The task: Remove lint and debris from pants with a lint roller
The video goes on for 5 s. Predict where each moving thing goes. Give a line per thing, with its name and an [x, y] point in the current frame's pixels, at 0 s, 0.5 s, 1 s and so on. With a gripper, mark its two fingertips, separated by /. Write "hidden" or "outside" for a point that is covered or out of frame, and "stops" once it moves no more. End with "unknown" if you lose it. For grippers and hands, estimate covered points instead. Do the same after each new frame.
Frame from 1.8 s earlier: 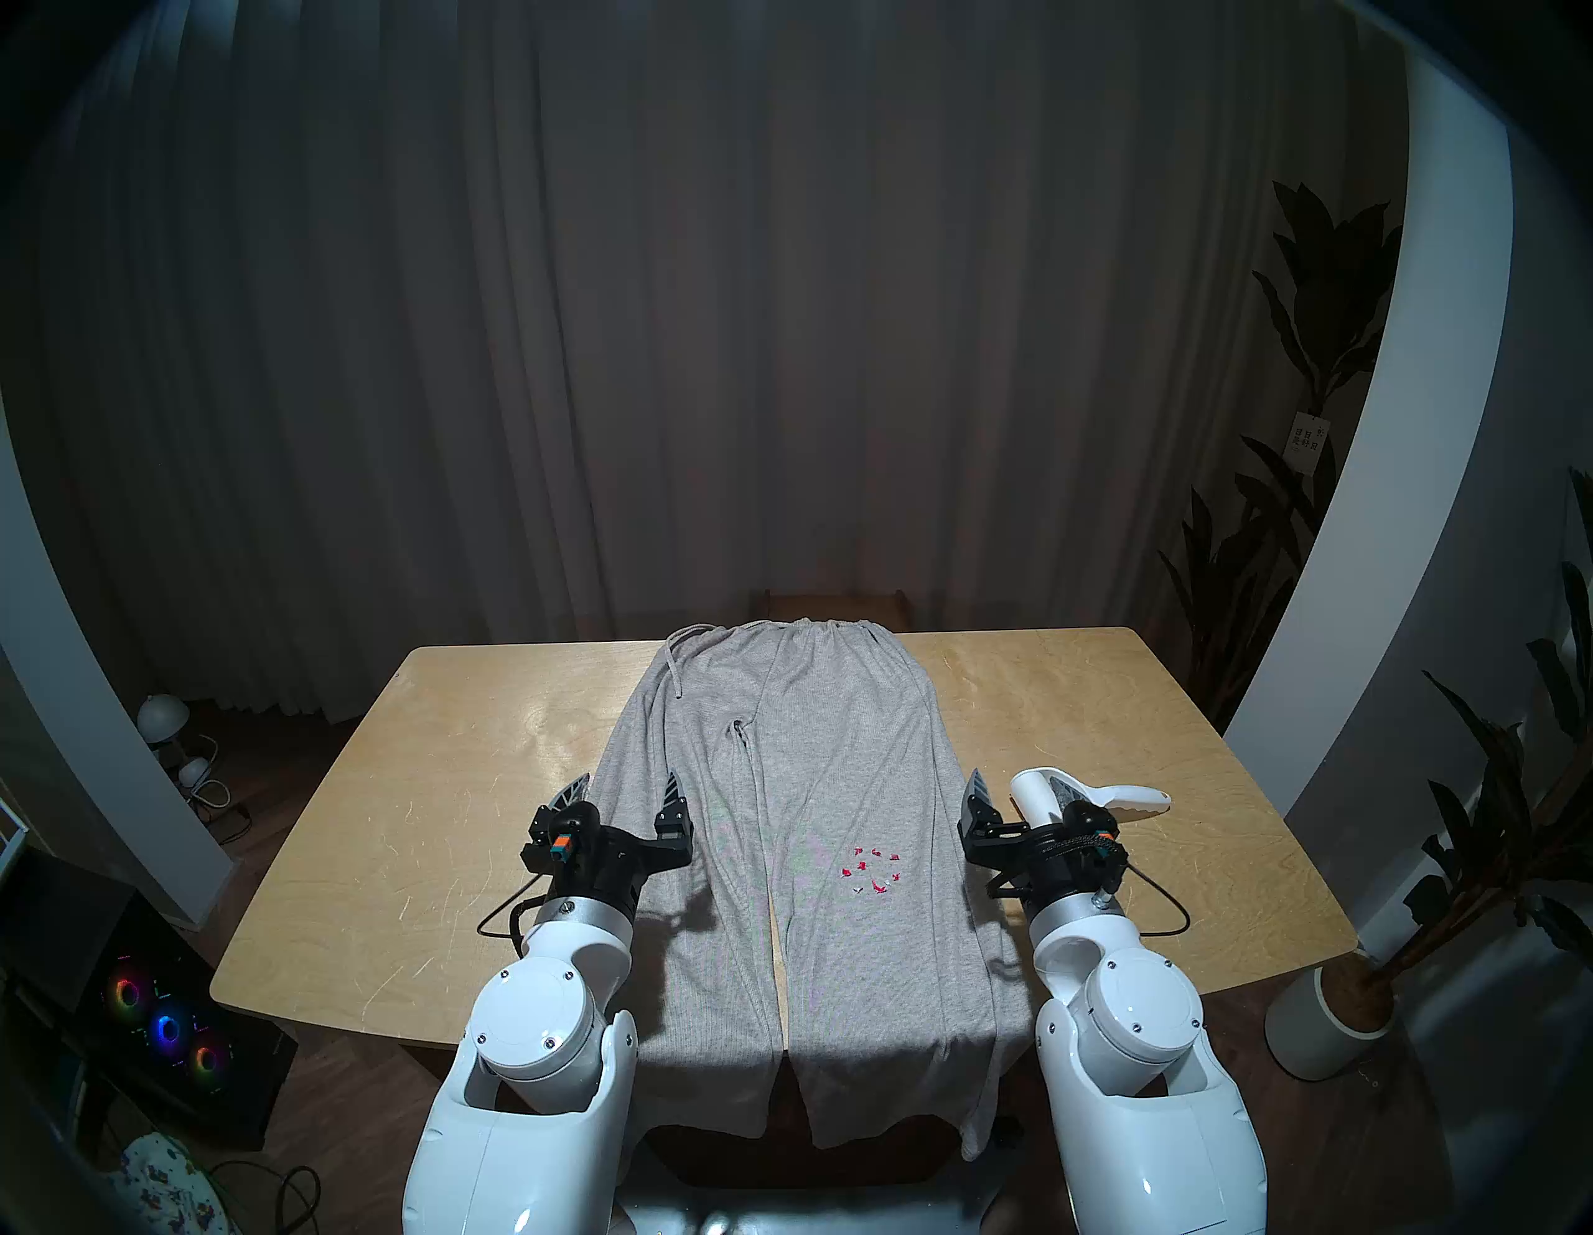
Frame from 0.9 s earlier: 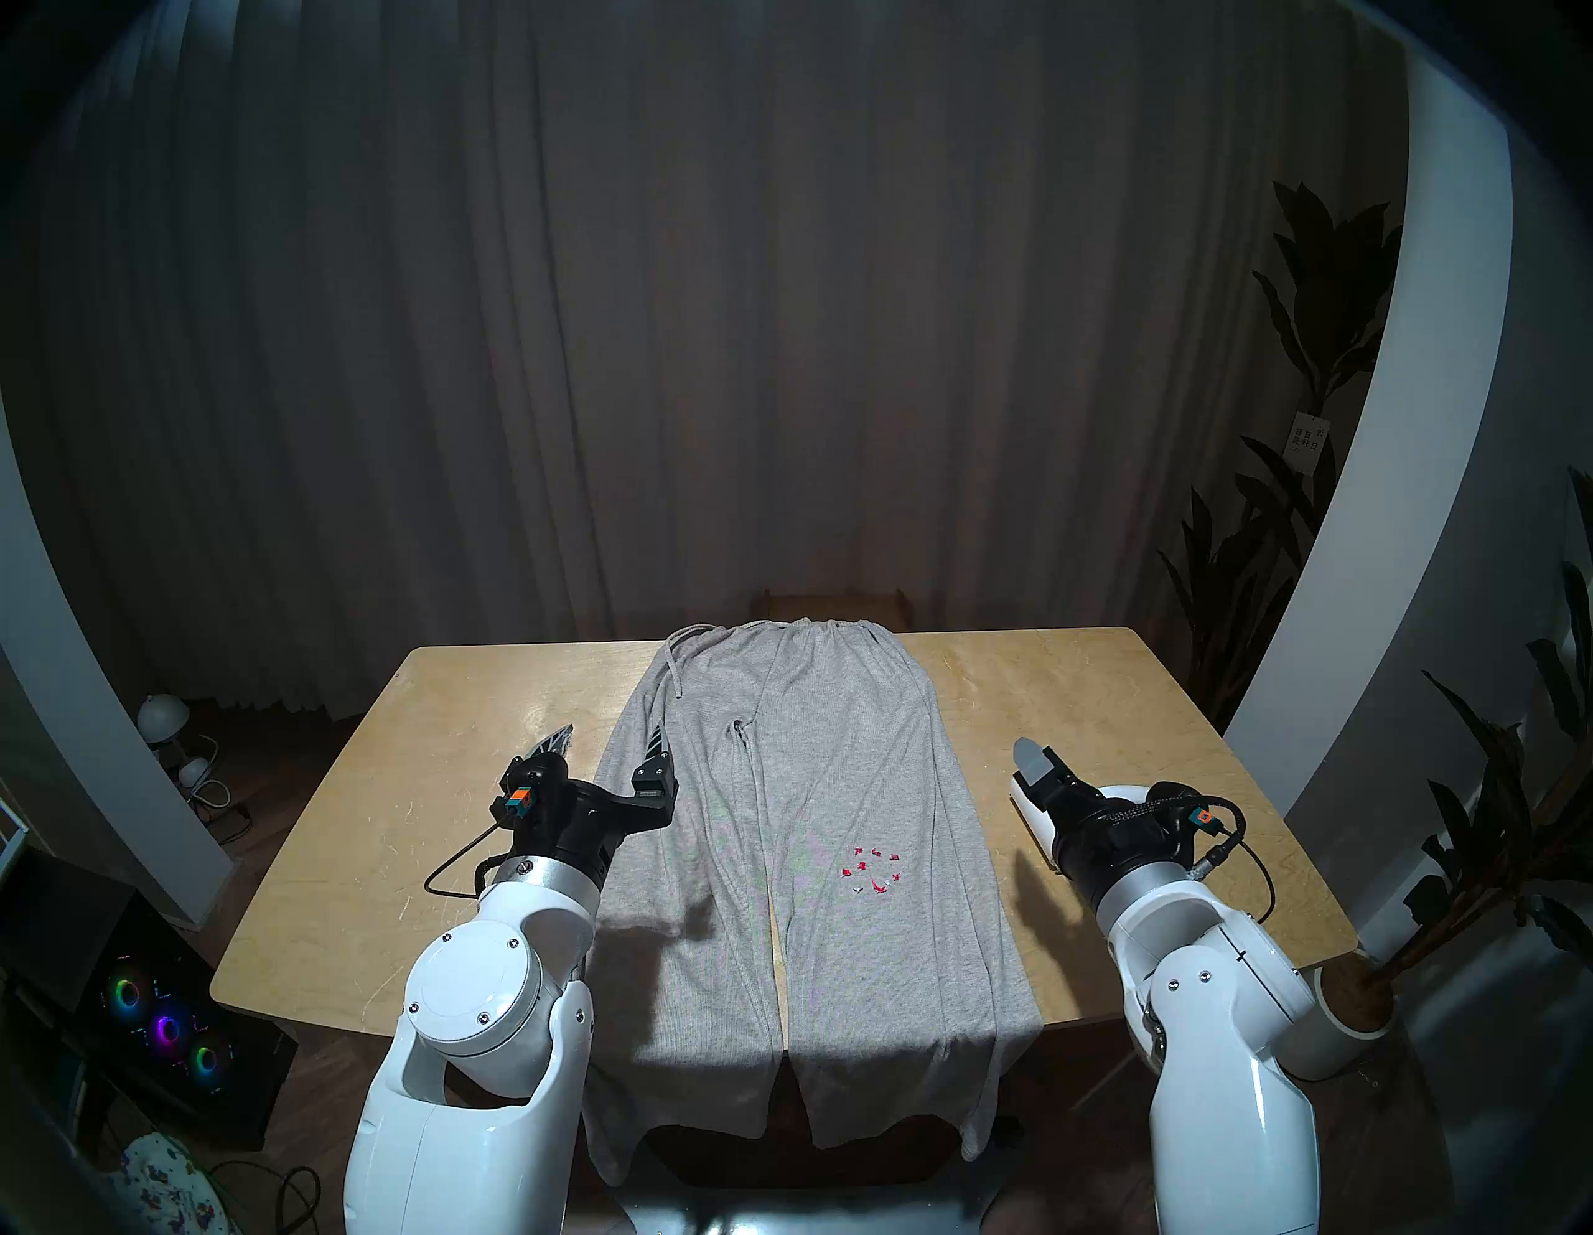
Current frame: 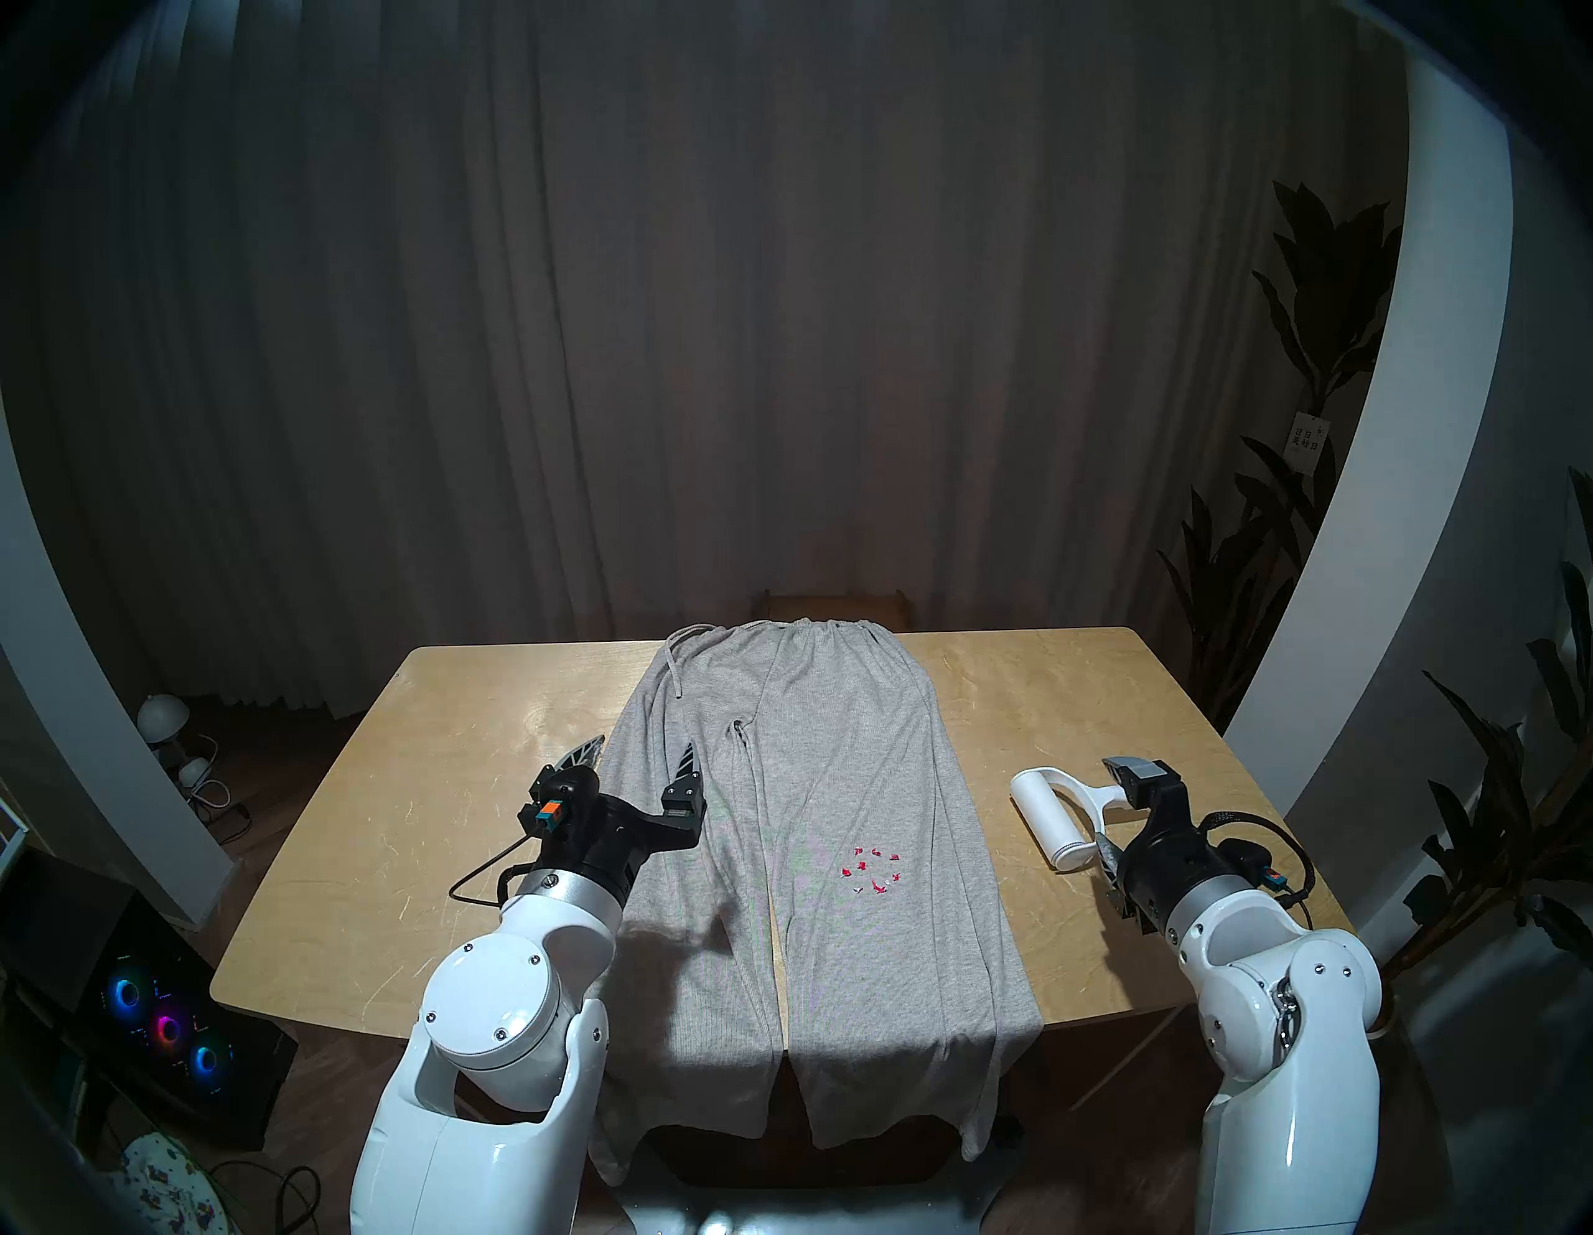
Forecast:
robot's left gripper: [607, 739]/[688, 743] [669, 752]/[750, 761] [681, 769]/[763, 780] [701, 758]/[784, 771] [704, 767]/[786, 769] [687, 767]/[768, 760] [698, 772]/[779, 765] [679, 768]/[761, 758] [697, 777]/[778, 768] [694, 779]/[776, 769] [731, 792]/[813, 791]
robot's right gripper: [1094, 831]/[1100, 762] [1150, 831]/[1181, 763] [1143, 855]/[1185, 793] [1161, 821]/[1201, 756] [1141, 842]/[1176, 779] [1131, 829]/[1158, 768] [1129, 815]/[1153, 759] [1117, 795]/[1136, 742] [1113, 786]/[1132, 733] [1105, 778]/[1121, 724] [1097, 768]/[1107, 731]

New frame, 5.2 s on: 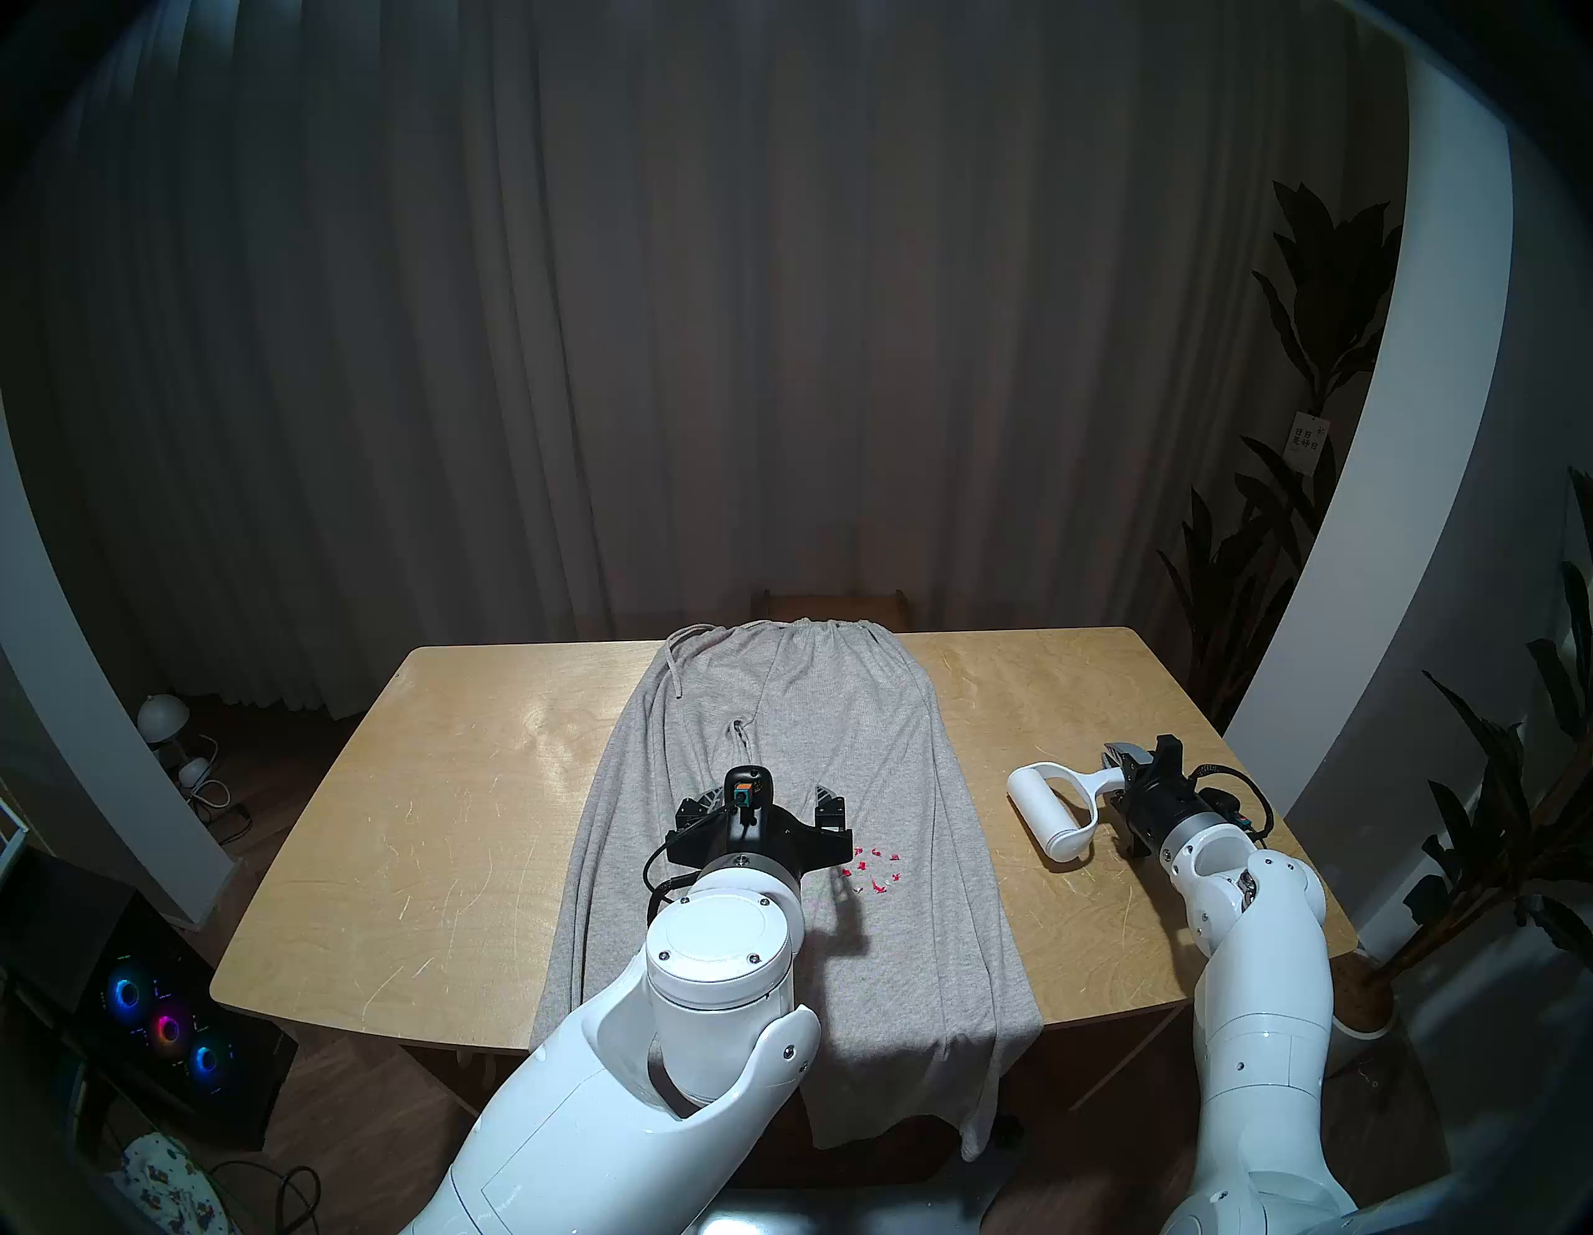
white lint roller: [1073, 804] [1071, 810] [1034, 789] [982, 787] [942, 805] [937, 808] [920, 807] [908, 815] [904, 831] [890, 838] [880, 842]
robot's left gripper: [732, 790]/[813, 791] [742, 768]/[825, 771] [730, 789]/[810, 806] [706, 808]/[778, 842] [719, 772]/[782, 813] [730, 780]/[783, 824] [741, 787]/[792, 833] [752, 791]/[798, 837] [749, 793]/[794, 837] [731, 799]/[782, 839] [726, 805]/[782, 843]
robot's right gripper: [1099, 760]/[1104, 740] [1103, 765]/[1108, 750] [1075, 729]/[1083, 716] [988, 724]/[995, 711] [982, 749]/[988, 735] [976, 748]/[979, 734] [954, 745]/[956, 732] [943, 746]/[945, 734] [939, 769]/[941, 757] [923, 766]/[924, 755] [907, 762]/[907, 752]

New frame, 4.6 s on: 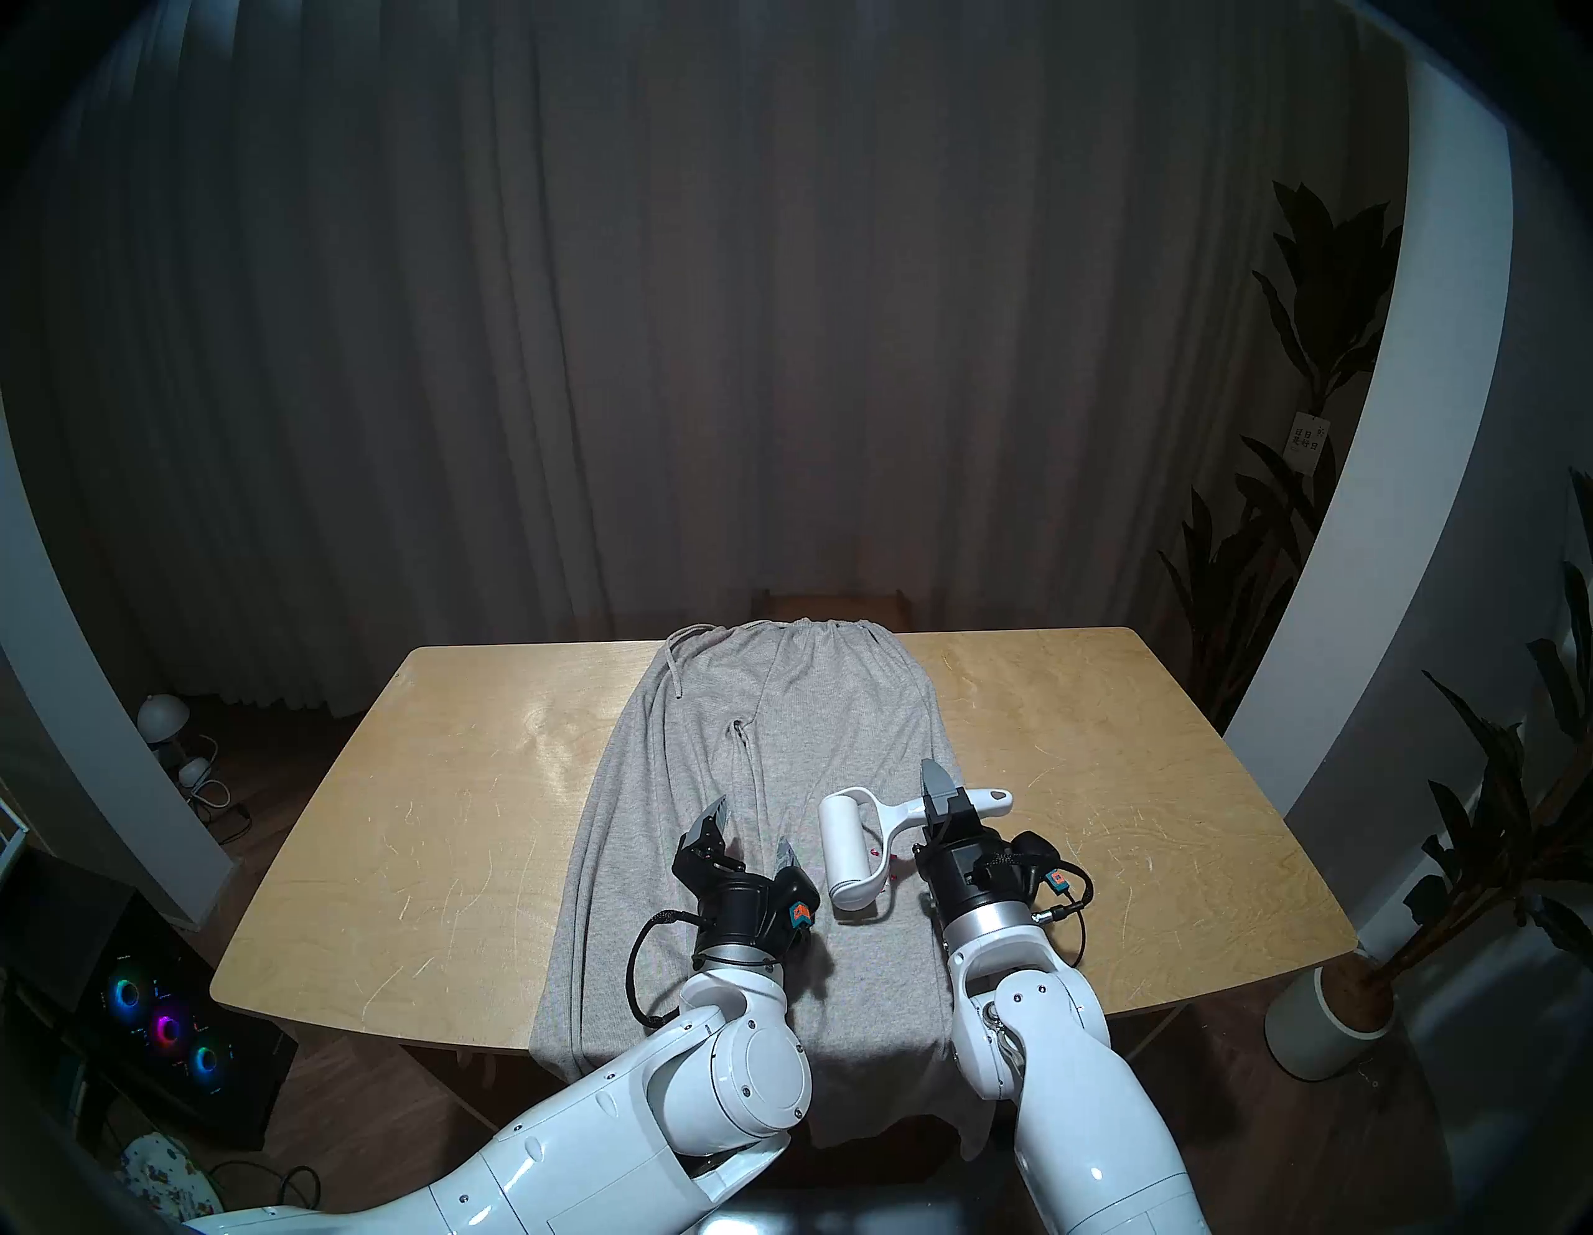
white lint roller: [886, 839] [879, 843] [872, 846] [868, 849] [875, 851] [899, 853] [950, 857] [1000, 861] [1053, 831] [1090, 788] [1078, 757]
robot's left gripper: [727, 801]/[780, 840] [725, 806]/[782, 844] [720, 807]/[777, 845] [698, 807]/[760, 838] [698, 808]/[760, 839] [701, 811]/[762, 844] [703, 810]/[763, 844] [704, 810]/[764, 844] [711, 807]/[770, 841] [717, 794]/[782, 823] [689, 679]/[771, 688]
robot's right gripper: [920, 768]/[920, 757] [904, 757]/[904, 746] [901, 779]/[901, 768] [898, 786]/[899, 775] [890, 786]/[889, 778] [925, 790]/[924, 781] [973, 800]/[972, 791] [1028, 812]/[1027, 802] [1092, 796]/[1093, 785] [1145, 749]/[1150, 739] [1121, 734]/[1126, 724]

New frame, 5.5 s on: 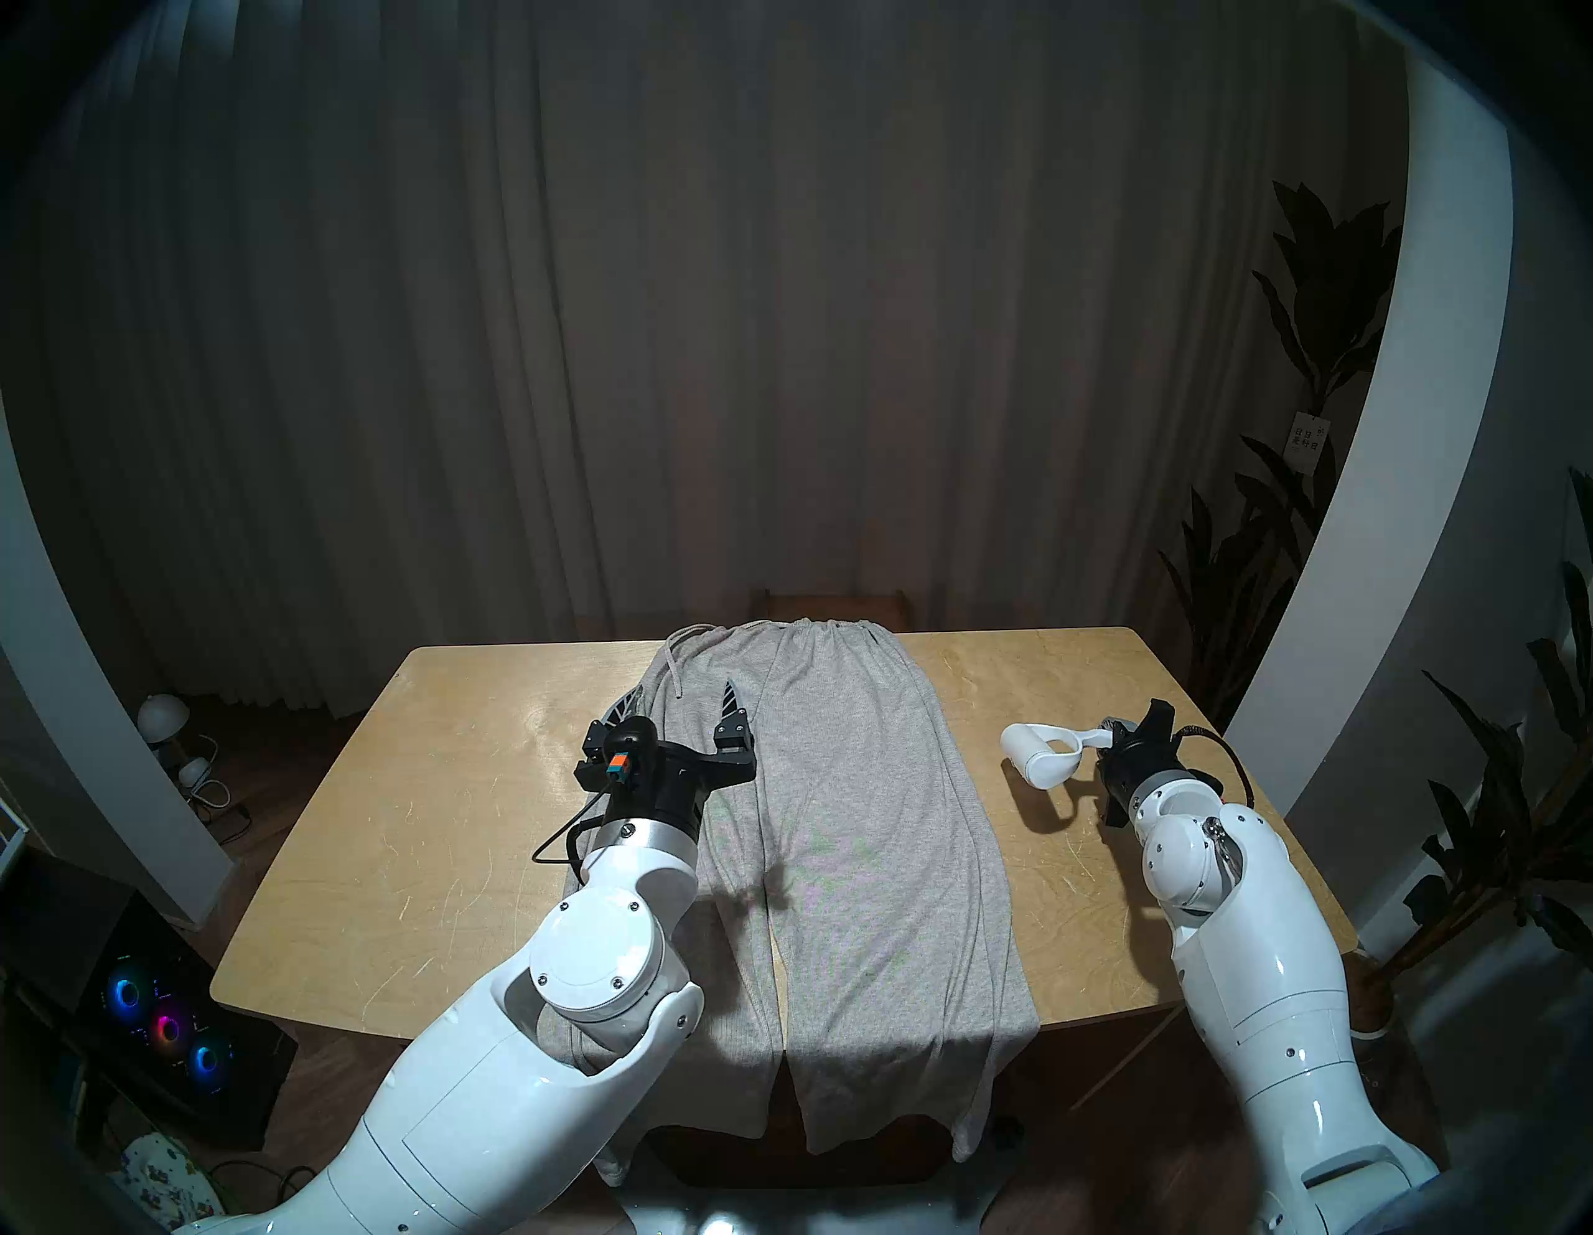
white lint roller: [1060, 750] [1055, 730] [1045, 731] [1035, 732] [1049, 746] [1062, 759] [1073, 777] stops
robot's left gripper: [646, 688]/[726, 682] [628, 712]/[701, 698] [632, 711]/[701, 697] [638, 719]/[706, 707] [631, 723]/[698, 708] [624, 718]/[693, 704] [615, 723]/[684, 708] [612, 723]/[680, 705] [631, 733]/[699, 717] [637, 724]/[704, 710] [612, 703]/[681, 693]
robot's right gripper: [1097, 727]/[1102, 718] [1089, 710]/[1093, 701] [1070, 713]/[1073, 704] [1057, 710]/[1059, 700] [1088, 724]/[1090, 715] [1091, 746]/[1093, 736] [1094, 752]/[1094, 739] [1110, 796]/[1097, 745] [1117, 817]/[1110, 761] [1119, 834]/[1114, 766] [1137, 752]/[1117, 684]

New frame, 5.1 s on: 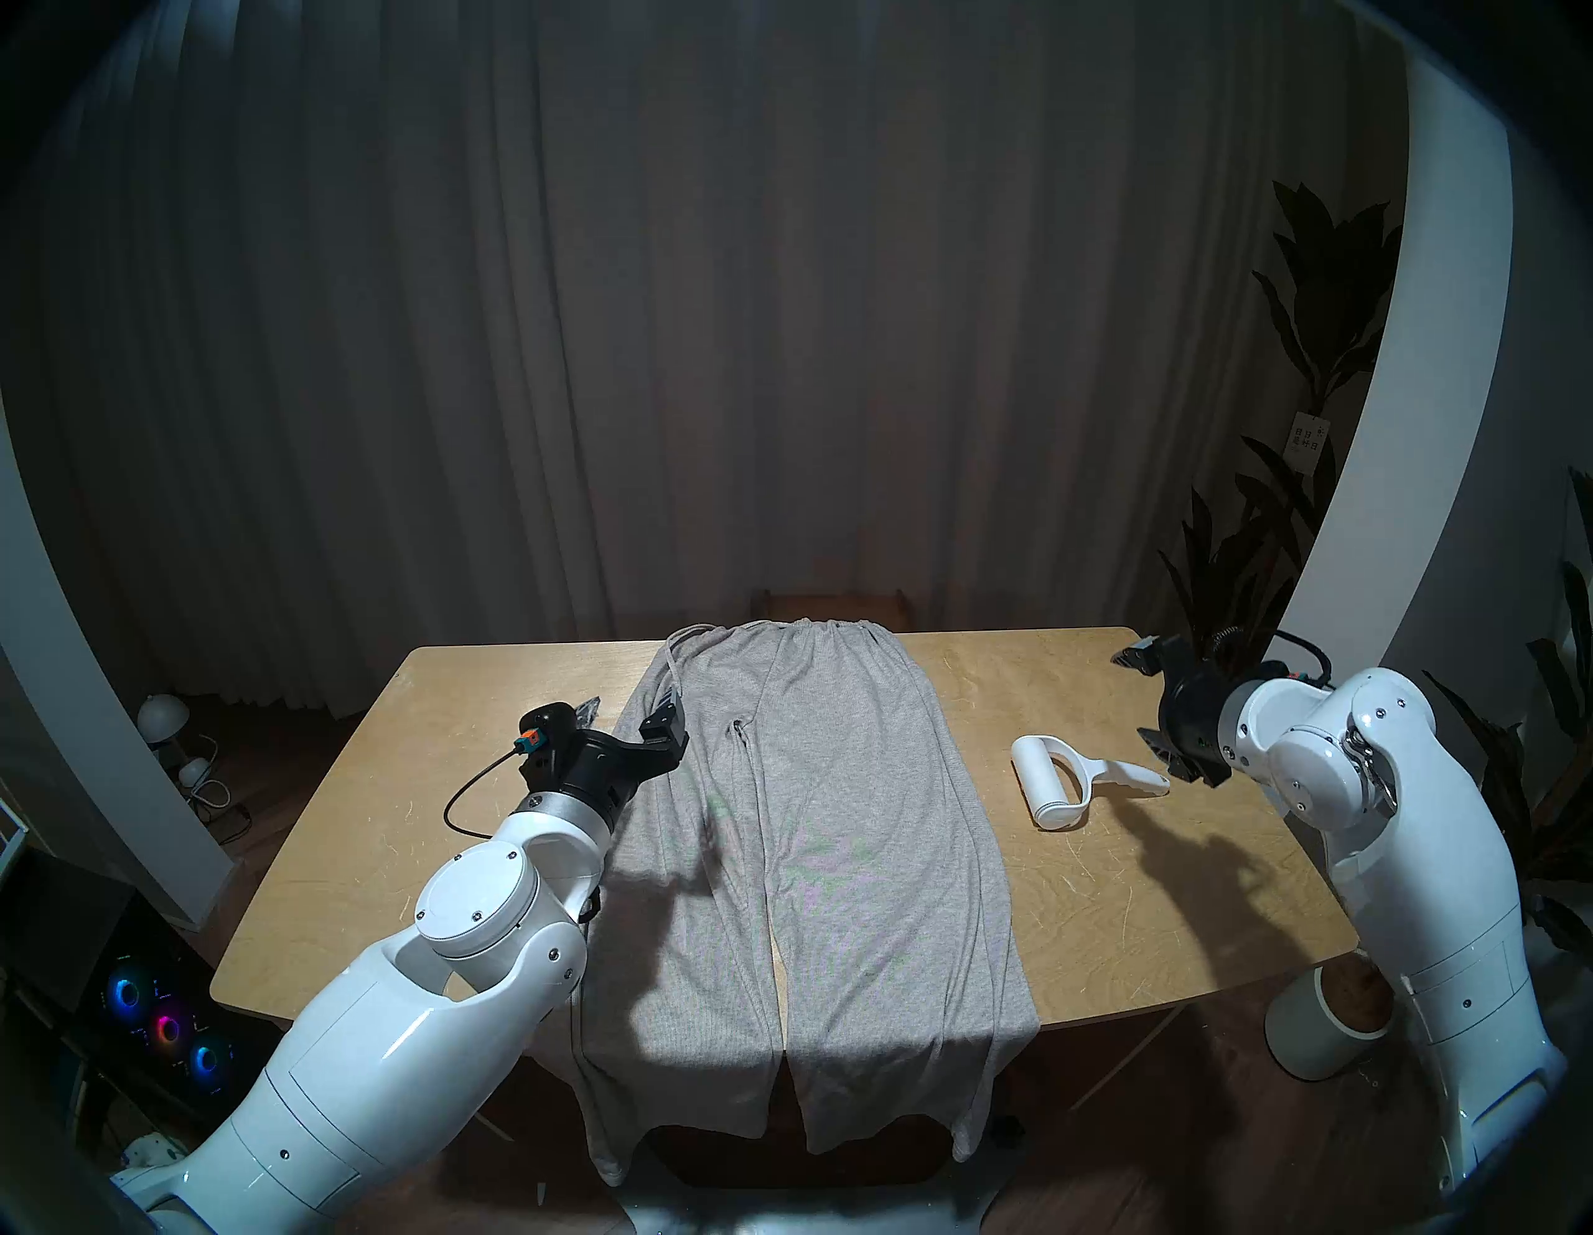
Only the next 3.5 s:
robot's left gripper: [605, 700]/[674, 690] [560, 700]/[630, 692] [558, 694]/[628, 688] [554, 677]/[626, 671] [541, 665]/[613, 658] [528, 649]/[600, 639] [536, 641]/[604, 628] [544, 643]/[613, 642]
robot's right gripper: [1135, 730]/[1112, 665] [1102, 683]/[1063, 633] [1083, 666]/[1039, 630] [1058, 651]/[1012, 624] [1034, 633]/[980, 635] [1061, 590]/[1006, 597] [1073, 618]/[1019, 621] [1056, 630]/[1006, 625]

